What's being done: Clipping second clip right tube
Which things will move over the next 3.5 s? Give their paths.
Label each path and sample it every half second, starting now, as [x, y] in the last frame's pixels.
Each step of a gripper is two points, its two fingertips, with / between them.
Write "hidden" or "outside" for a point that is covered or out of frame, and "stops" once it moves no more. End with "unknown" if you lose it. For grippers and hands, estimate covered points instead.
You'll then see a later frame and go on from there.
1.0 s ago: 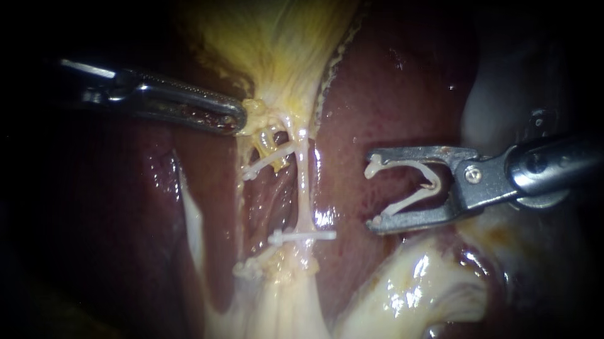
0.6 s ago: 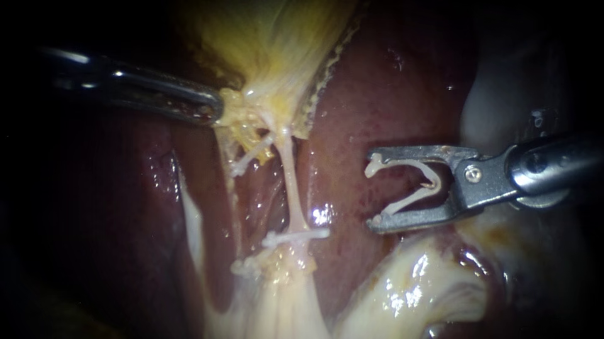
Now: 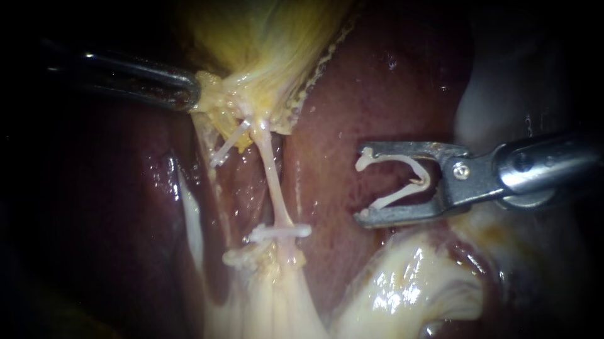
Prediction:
white surgical clip: [394, 178] [361, 183] [327, 198] [297, 200] [275, 212] [266, 220] hidden hidden
pale tissue tube: [274, 183] [274, 183] [275, 185] [274, 185] [269, 187] [263, 189] stops
right gripper: [359, 149]/[356, 218] [329, 156]/[318, 218] [297, 176]/[287, 231] [269, 183]/[256, 232] [245, 196]/[234, 244] [234, 210]/[226, 251] [231, 229]/[226, 254] [229, 241]/[226, 255]

